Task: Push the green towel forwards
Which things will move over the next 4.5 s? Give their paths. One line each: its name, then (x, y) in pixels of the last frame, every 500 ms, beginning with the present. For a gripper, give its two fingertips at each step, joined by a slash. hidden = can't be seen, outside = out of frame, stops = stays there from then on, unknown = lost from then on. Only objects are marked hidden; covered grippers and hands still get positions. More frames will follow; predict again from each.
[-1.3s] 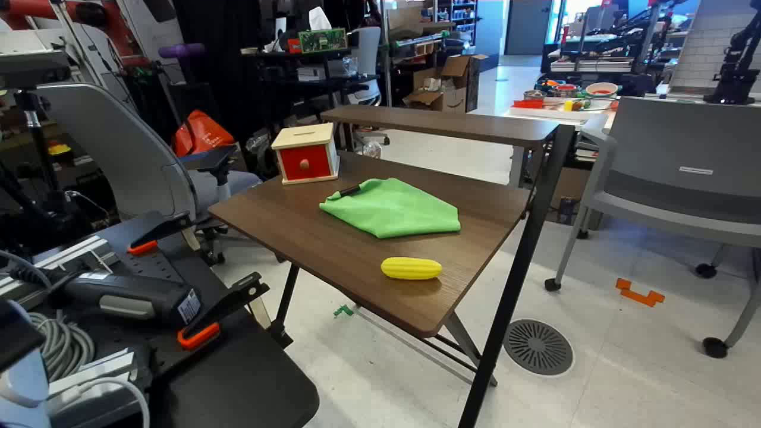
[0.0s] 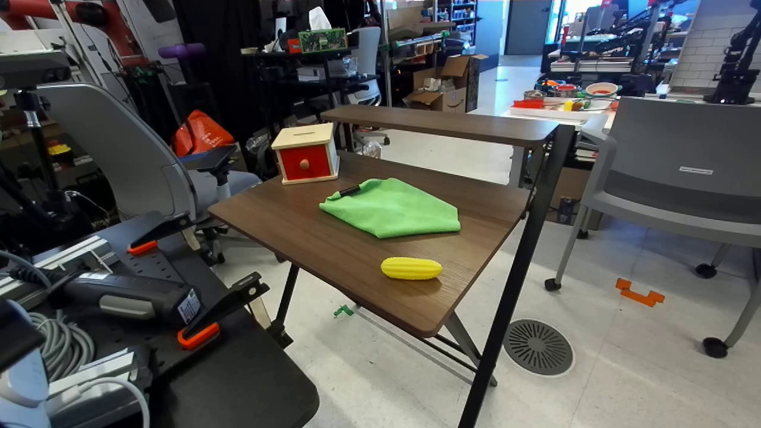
green towel: (391, 208) (391, 208) (391, 208) (391, 208) (391, 208) (380, 210) (357, 214) (333, 218) (304, 225) (289, 228)
robot gripper: outside outside (313, 145)/(292, 138) (370, 176)/(347, 164) (389, 198)/(370, 183) (387, 213)/(371, 196) (360, 221)/(346, 203) (332, 228)/(320, 210) (303, 232)/(292, 215) (288, 234)/(277, 218)

